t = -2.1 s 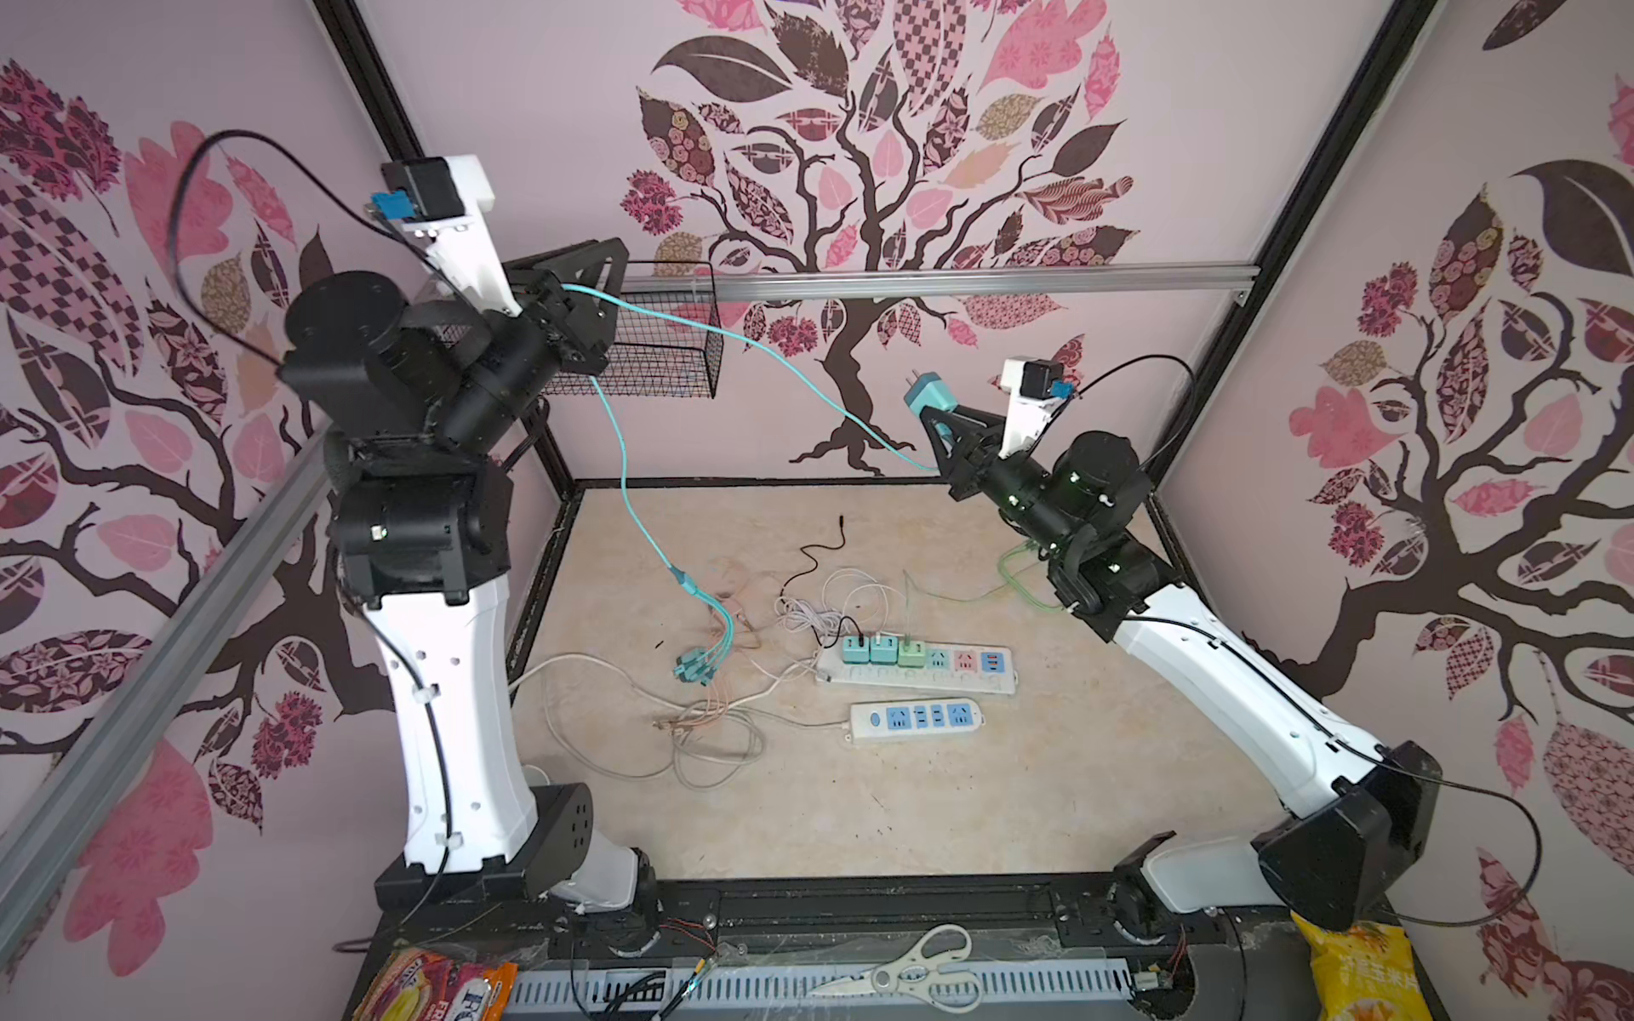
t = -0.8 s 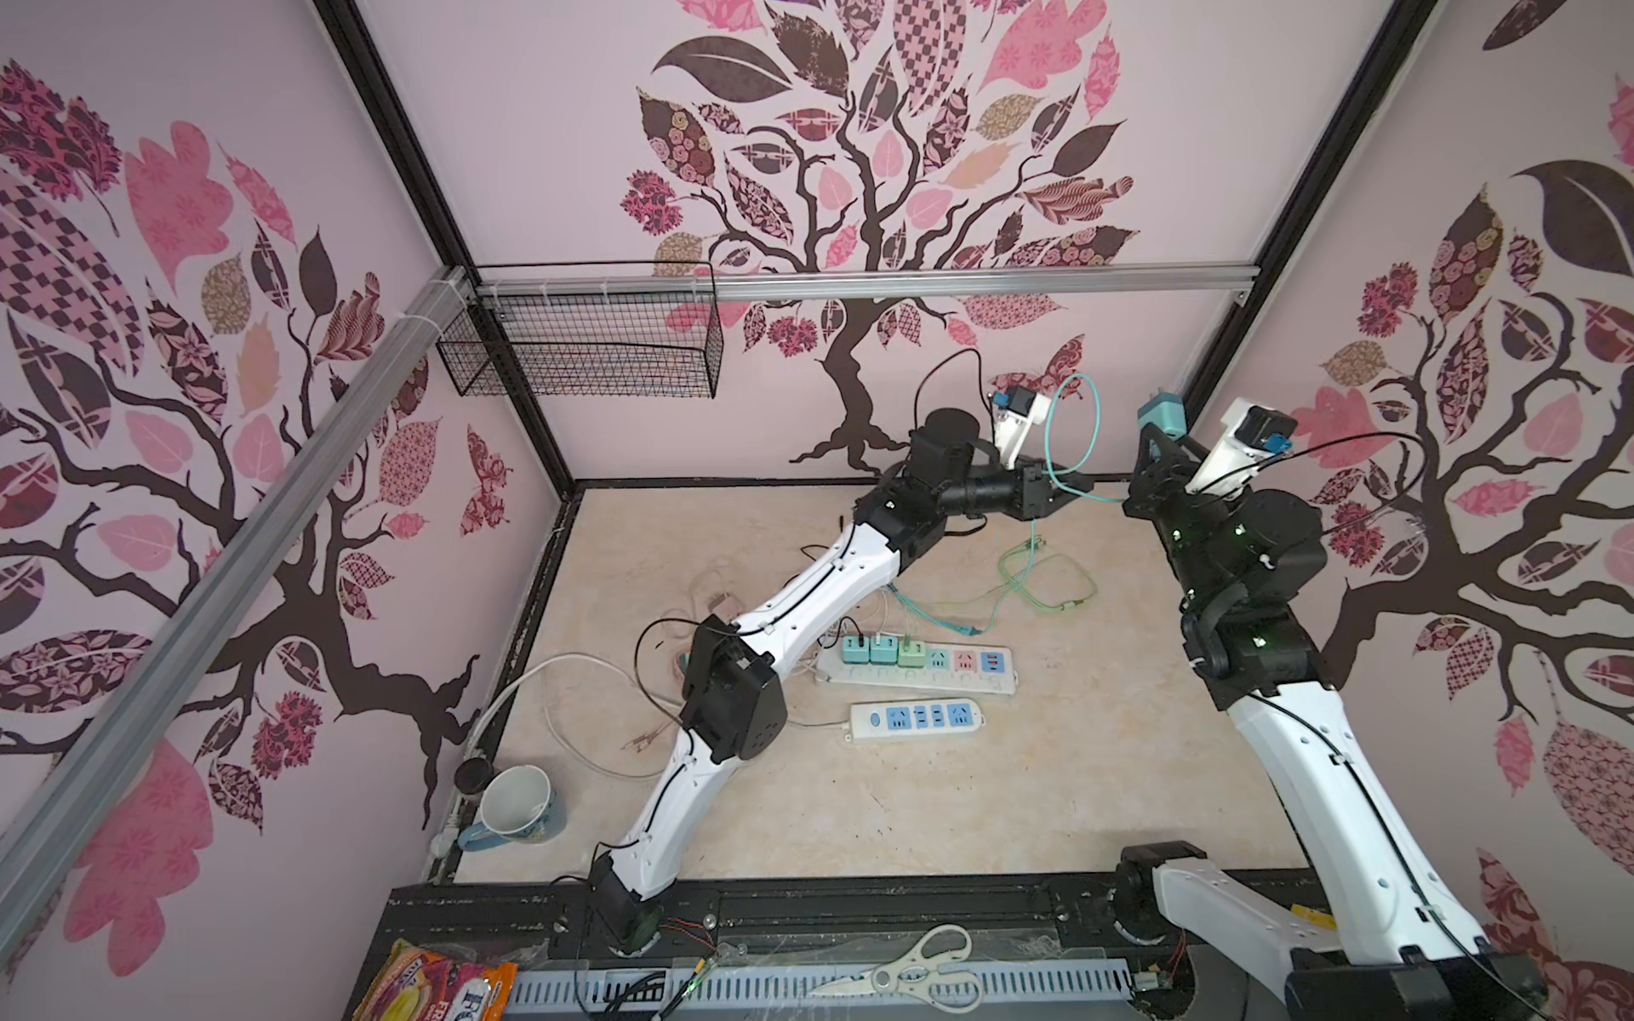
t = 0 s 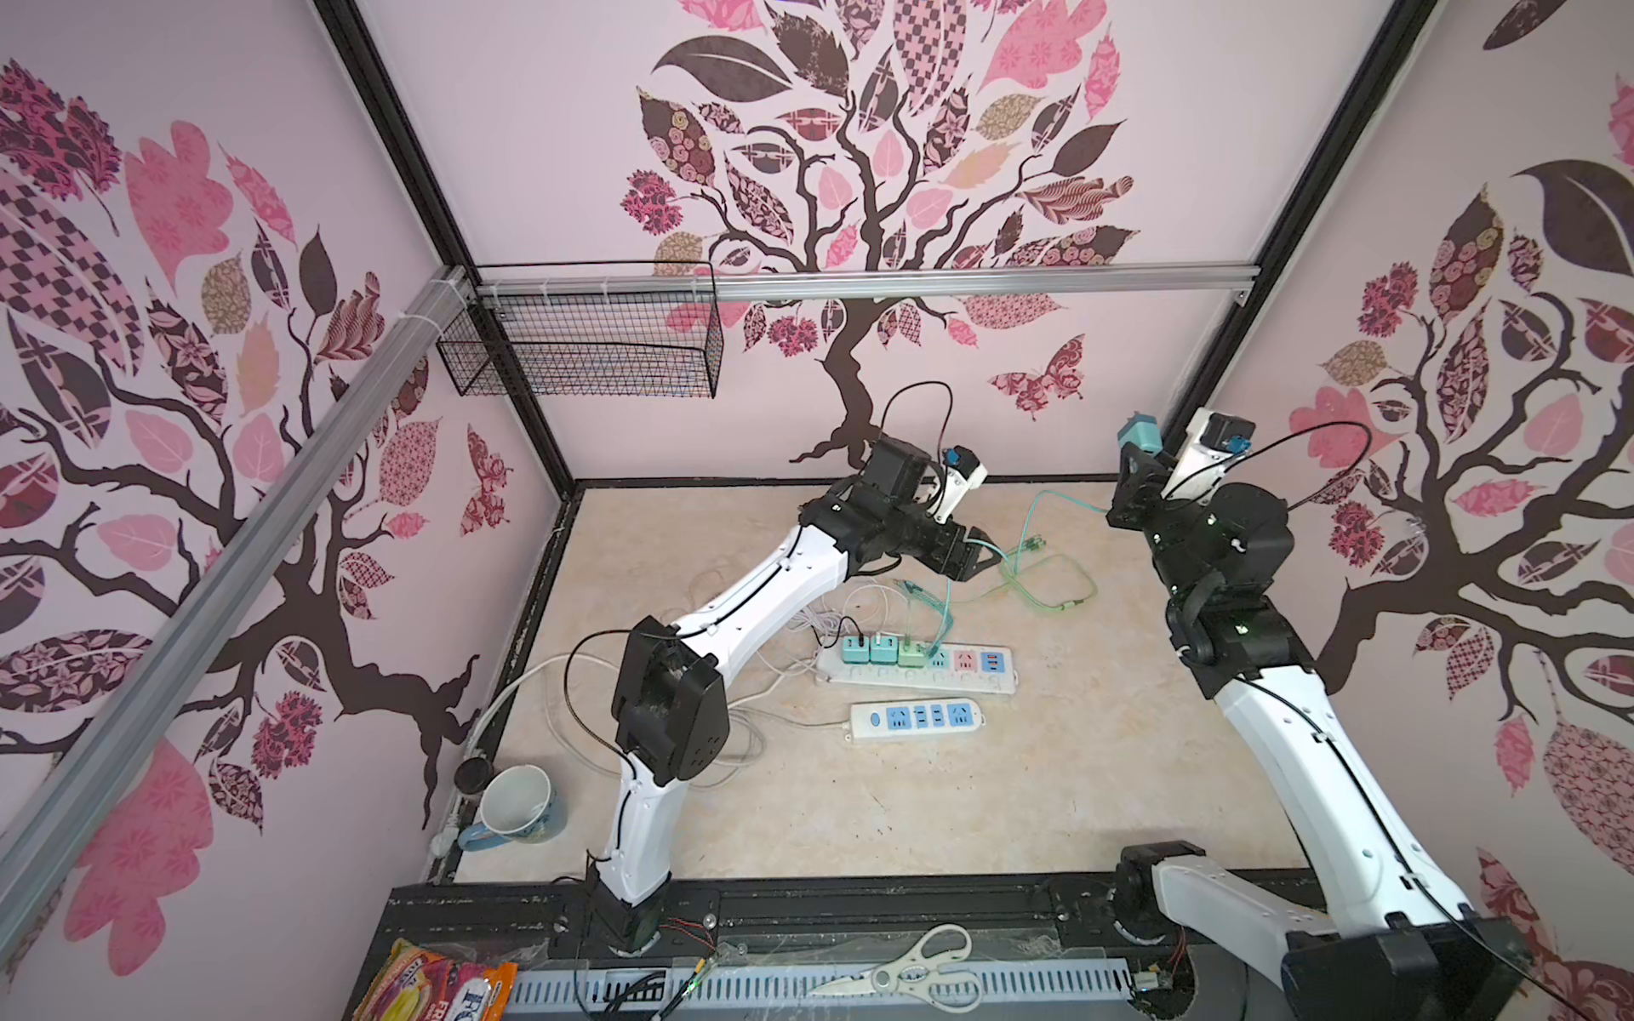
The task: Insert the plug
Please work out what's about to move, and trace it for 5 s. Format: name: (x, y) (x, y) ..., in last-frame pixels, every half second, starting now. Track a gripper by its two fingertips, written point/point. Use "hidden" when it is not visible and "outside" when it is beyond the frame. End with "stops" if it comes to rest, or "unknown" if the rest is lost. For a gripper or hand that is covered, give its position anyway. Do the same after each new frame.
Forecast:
teal plug with teal cable: (1141, 434) (1151, 435) (1208, 407) (1246, 385) hidden (1141, 450) (1062, 524) (1008, 582) (960, 633) (942, 654) (941, 656)
robot's left gripper: (960, 533)/(997, 556) (965, 614)/(969, 618) (1132, 488)/(1133, 488) (1044, 628)/(1061, 639) (1016, 627)/(1041, 658) (944, 579)/(985, 620) (736, 562)/(803, 563) (660, 593)/(730, 575) (637, 605)/(708, 583) stops
robot's right gripper: (1128, 446)/(1149, 449) (1120, 453)/(1141, 456) (1223, 388)/(1247, 395) (1213, 413)/(1237, 419) (1258, 396)/(1281, 402) (1131, 460)/(1149, 452) (1030, 544)/(1038, 530) (991, 600)/(994, 584) (974, 643)/(975, 626) (963, 663)/(962, 645) (959, 666)/(956, 649)

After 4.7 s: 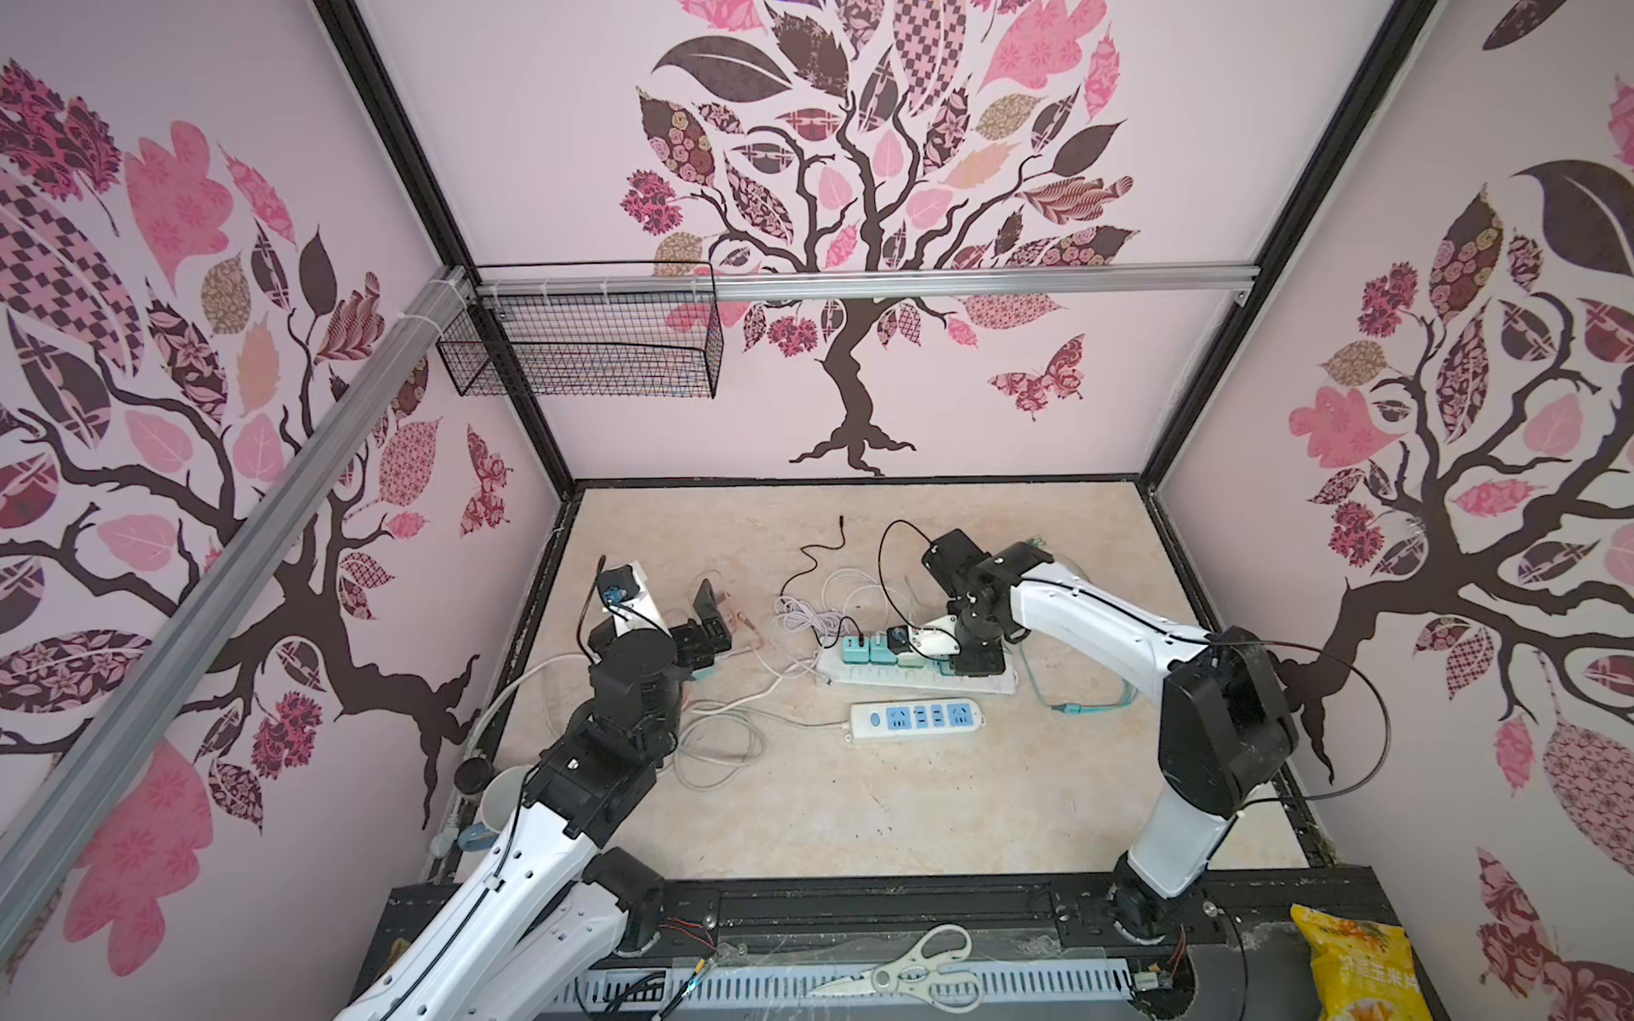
robot's left gripper: (638, 603)/(709, 585) (640, 604)/(712, 586) (632, 609)/(704, 588) (629, 613)/(701, 591) (627, 614)/(699, 592) (627, 615)/(699, 593) (630, 614)/(702, 594) (648, 613)/(719, 598) (737, 627)/(799, 622) (785, 701)/(840, 690) (790, 701)/(822, 689)
robot's right gripper: (963, 670)/(960, 653) (956, 664)/(952, 647) (951, 664)/(948, 647) (948, 663)/(946, 646) (944, 664)/(942, 647) (942, 666)/(940, 649) (938, 683)/(934, 629) (936, 620)/(983, 573) (1031, 647)/(1079, 682) (1007, 670)/(1039, 699) (1001, 671)/(1030, 700)

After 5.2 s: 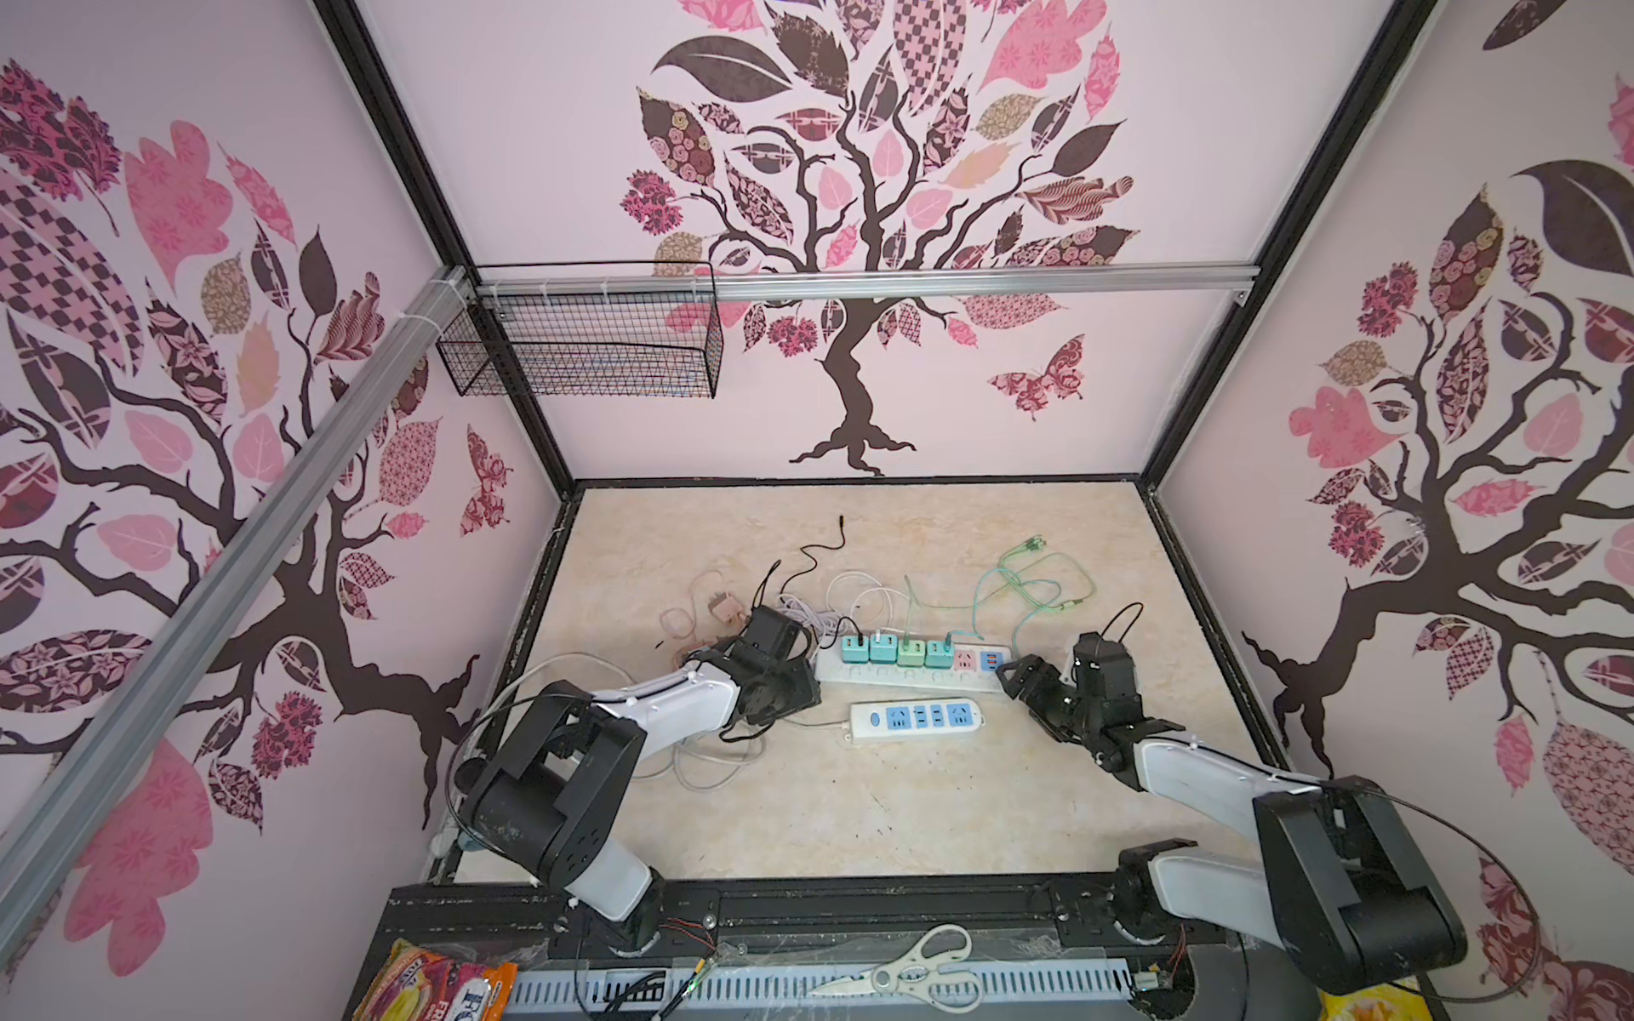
teal plug with teal cable: (940, 653) (937, 654) (934, 655) (931, 650) (927, 620) (922, 595) (915, 576) stops
long power strip with pastel sockets: (917, 666) (915, 665) (913, 664) (910, 658) (903, 630) (897, 606) (892, 588) stops
robot's left gripper: (789, 701)/(818, 690) (795, 666)/(818, 657) (791, 668)/(817, 658) (790, 671)/(817, 661) (788, 671)/(816, 662) (796, 629)/(823, 623) (797, 621)/(825, 615) (792, 619)/(830, 608) (743, 619)/(792, 601) (693, 620)/(751, 594) (673, 627)/(731, 598)
robot's right gripper: (999, 670)/(1028, 699) (987, 651)/(1004, 666) (999, 670)/(1019, 687) (996, 723)/(997, 724) (984, 703)/(985, 704) (965, 621)/(966, 622) (958, 605)/(969, 614) (962, 626)/(999, 646) (944, 635)/(989, 633) (896, 747)/(916, 689) (907, 767)/(912, 704)

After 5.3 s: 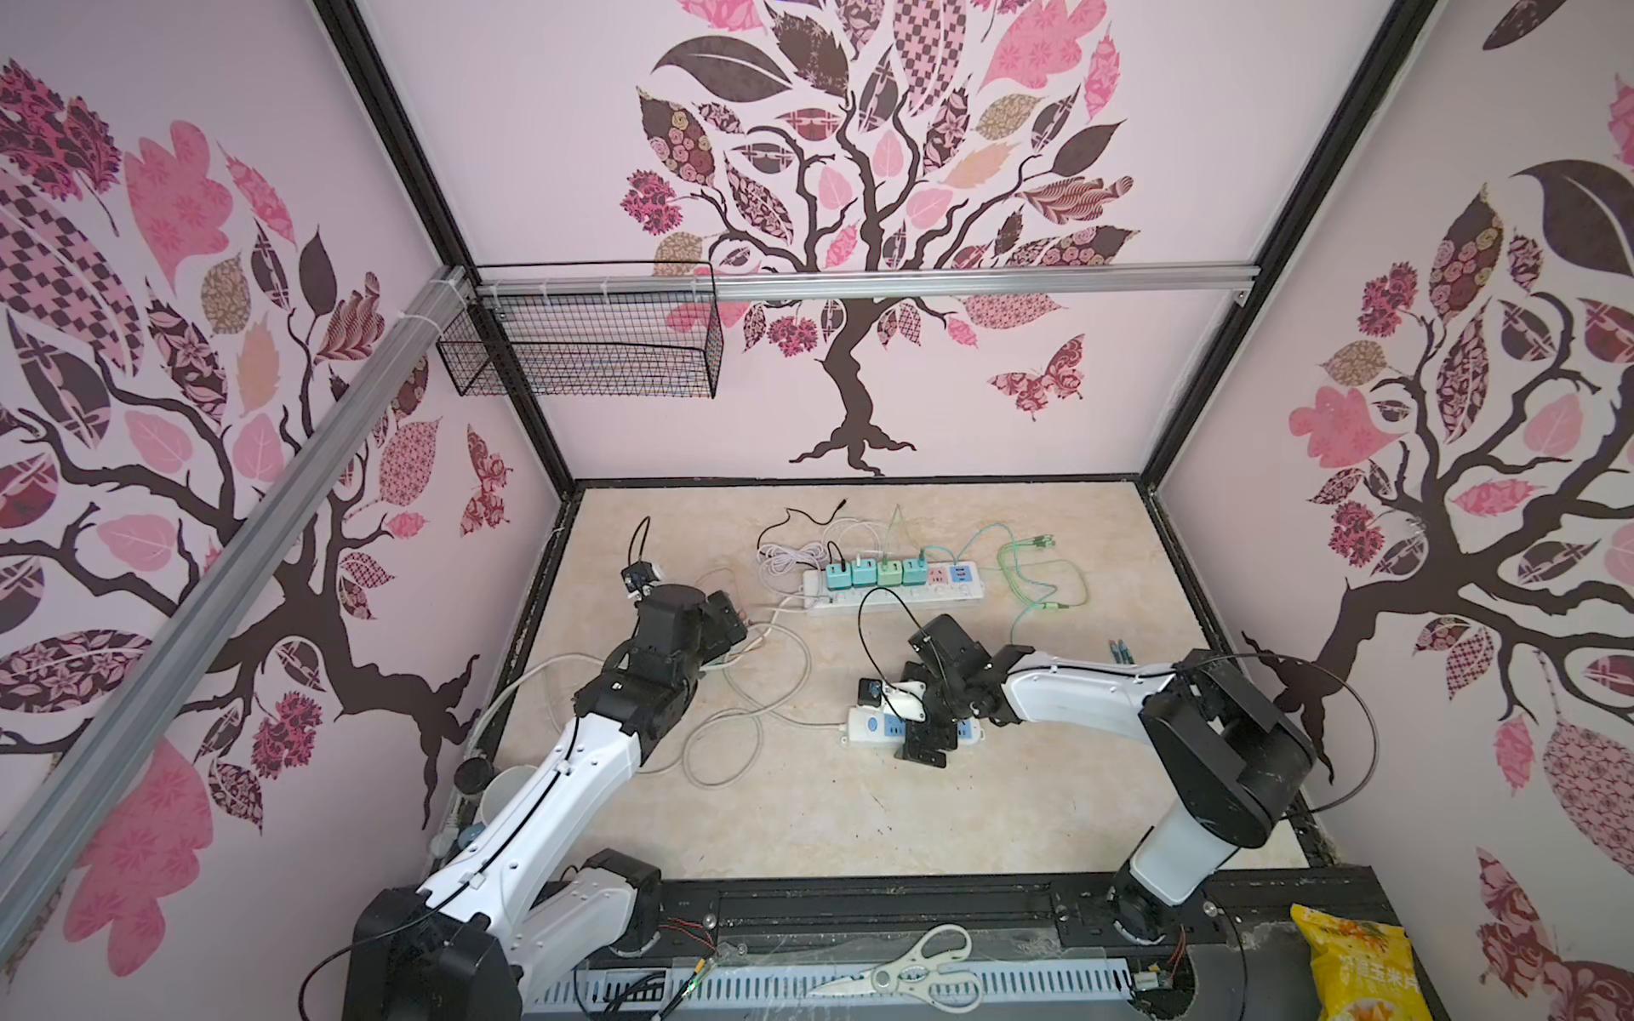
small power strip with blue sockets: (914, 727) (898, 704) (900, 697) stops
robot's left gripper: (671, 632)/(728, 602) (666, 648)/(721, 616) (665, 644)/(722, 616) (681, 638)/(733, 623) (677, 653)/(715, 649) (679, 666)/(713, 663) (685, 643)/(720, 646) (678, 653)/(713, 651) (680, 660)/(716, 660) (692, 663)/(714, 665) (670, 588)/(695, 587)
robot's right gripper: (899, 758)/(900, 696) (878, 723)/(877, 687) (877, 715)/(875, 681) (899, 734)/(895, 685) (891, 680)/(918, 620) (900, 620)/(954, 584) (907, 619)/(962, 587) (914, 626)/(971, 595) (917, 626)/(975, 595) (921, 622)/(979, 595) (905, 618)/(962, 595)

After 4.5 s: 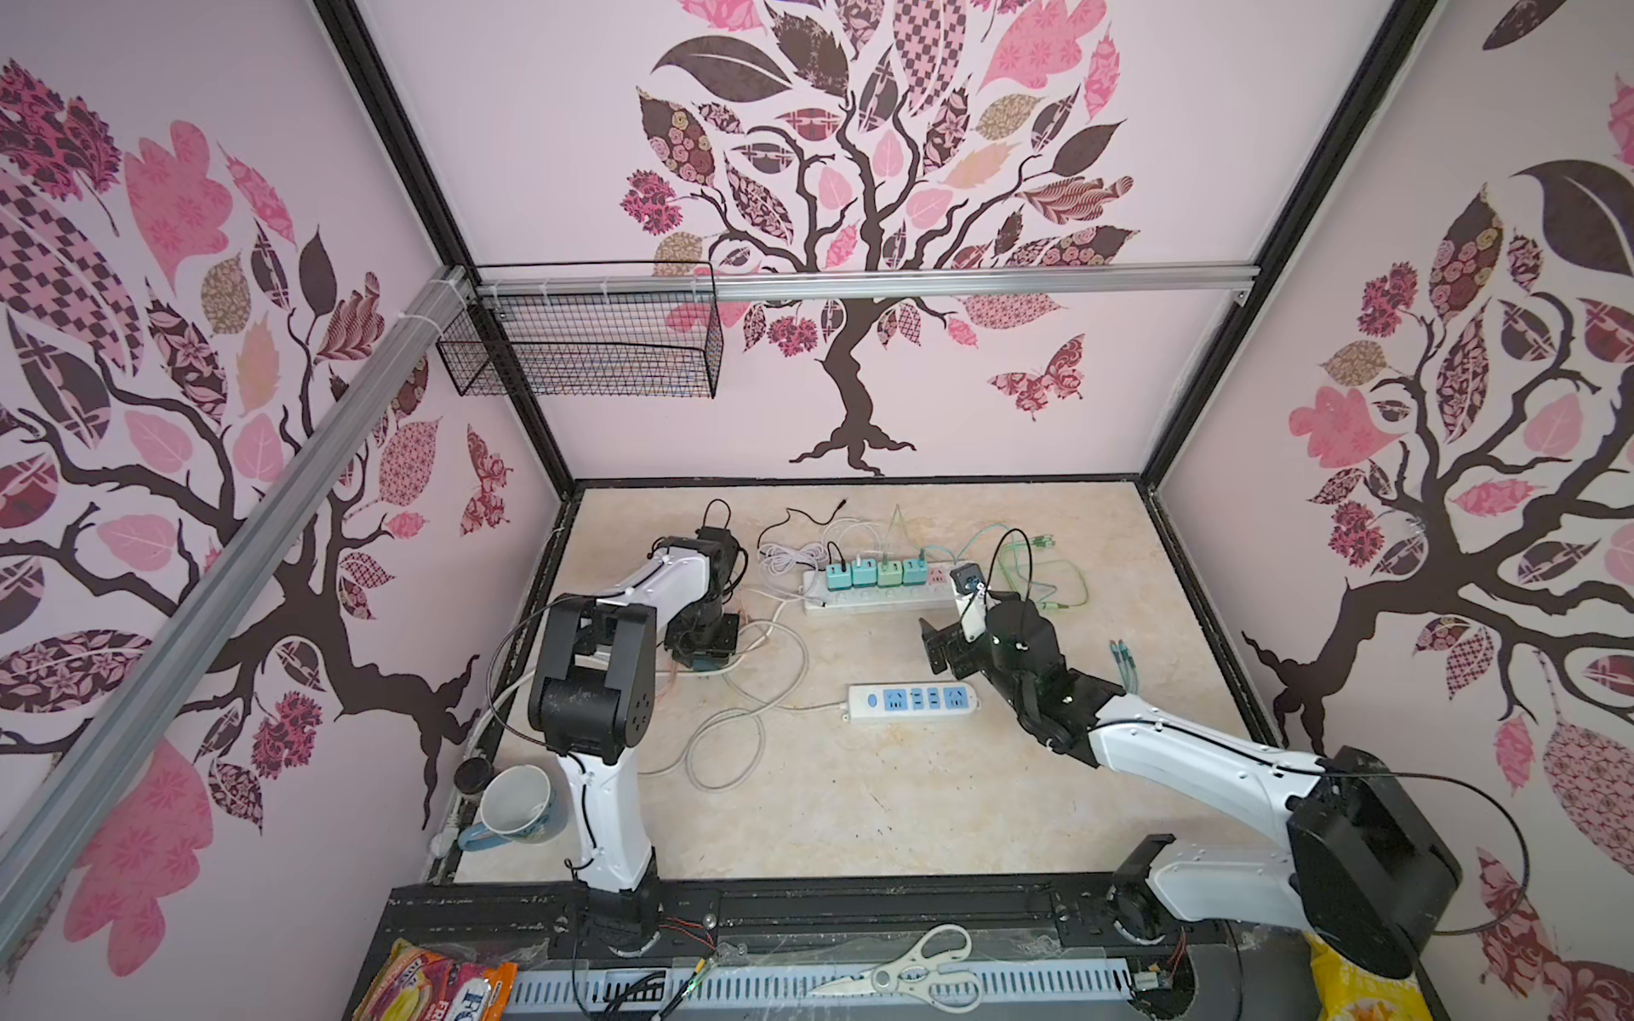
teal plug with white cable: (705, 656) hidden (704, 533) (686, 428) (705, 422) (724, 416) (794, 483) (925, 567) (988, 623) hidden hidden
robot's left gripper: (692, 663)/(714, 665) (670, 588)/(695, 587) (696, 556)/(721, 553) (681, 427)/(706, 425) (715, 428)/(736, 426) (723, 434)/(742, 432) (782, 496)/(803, 500) (914, 584)/(936, 596) (967, 626)/(989, 638) (968, 663)/(990, 674) (958, 649)/(979, 660)
robot's right gripper: (921, 622)/(979, 595) (905, 618)/(962, 595) (849, 619)/(891, 587) (803, 576)/(841, 537) (752, 595)/(778, 546) (757, 507)/(769, 498) (858, 505)/(863, 502) (1033, 499)/(1040, 498) (1113, 543)/(1121, 546) (1112, 578)/(1159, 603) (1096, 624)/(1159, 657)

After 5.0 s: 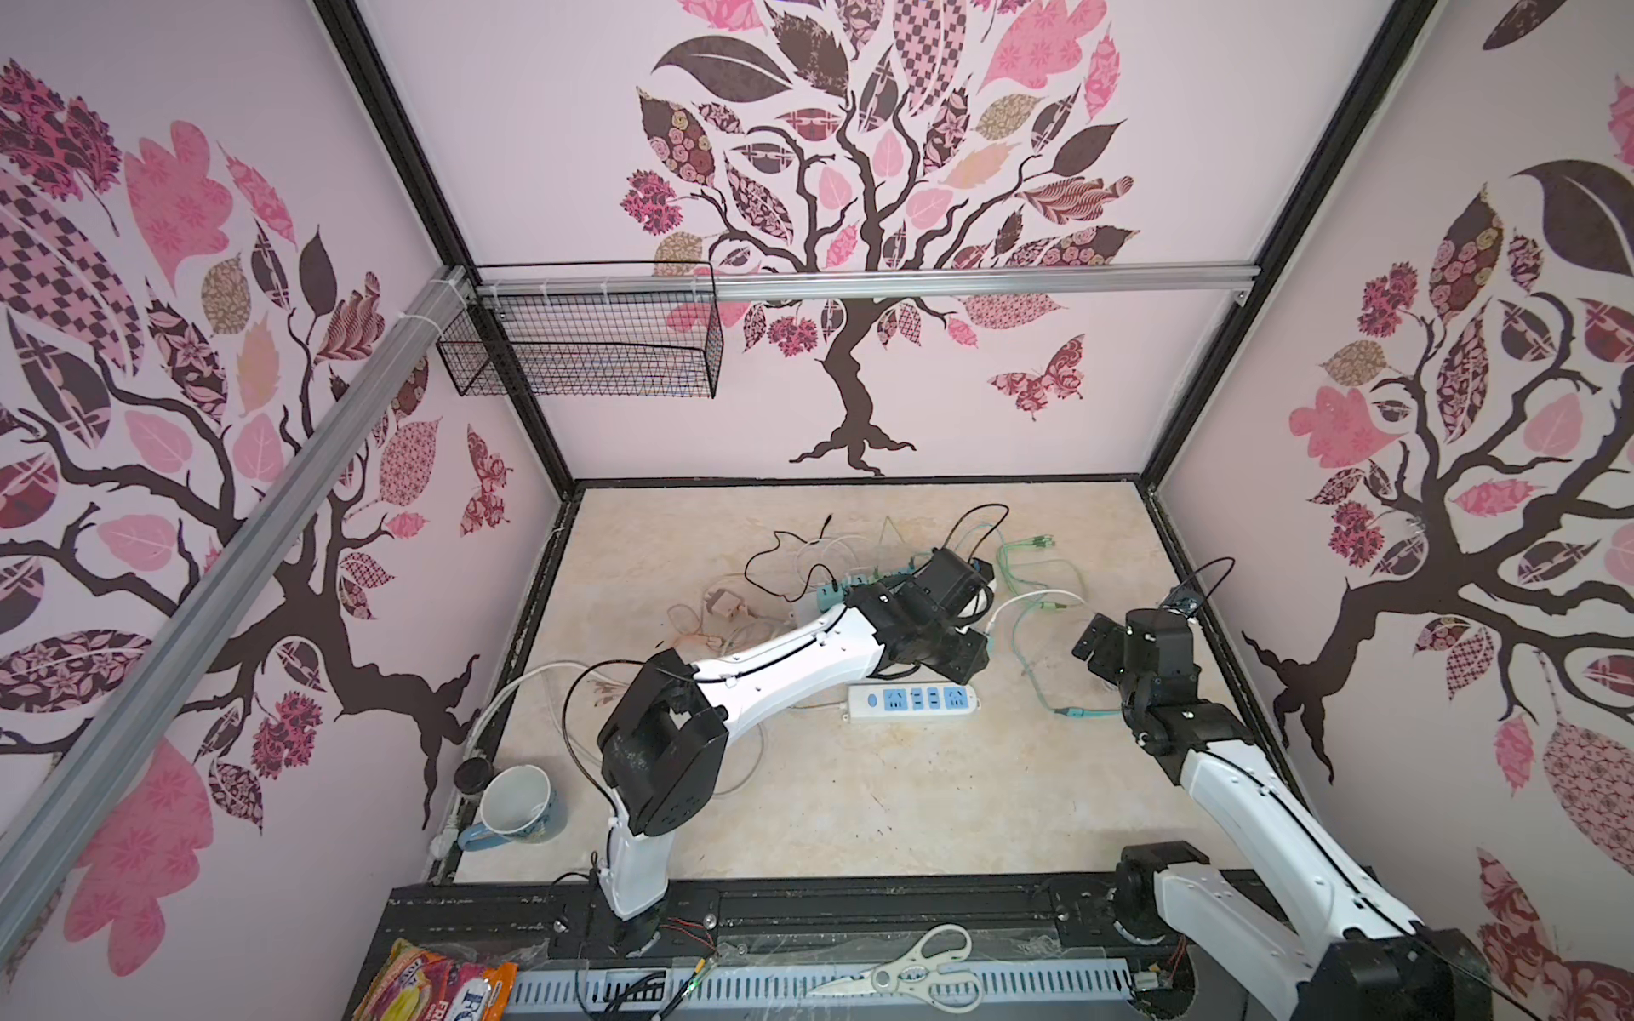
robot's left gripper: (958, 649)/(979, 660) (942, 661)/(961, 674) (948, 661)/(963, 678) (958, 661)/(967, 684) (962, 657)/(971, 682) (959, 658)/(968, 683) (950, 663)/(959, 688) (942, 665)/(950, 691) (932, 645)/(942, 669) (910, 625)/(923, 647) (934, 645)/(943, 671)
robot's right gripper: (1096, 624)/(1159, 657) (1037, 617)/(1094, 635) (1000, 648)/(1044, 662) (987, 665)/(1017, 672) (975, 653)/(994, 656) (968, 658)/(985, 661) (960, 664)/(976, 667) (956, 666)/(973, 668) (948, 642)/(961, 640) (951, 661)/(978, 660) (953, 639)/(965, 641)

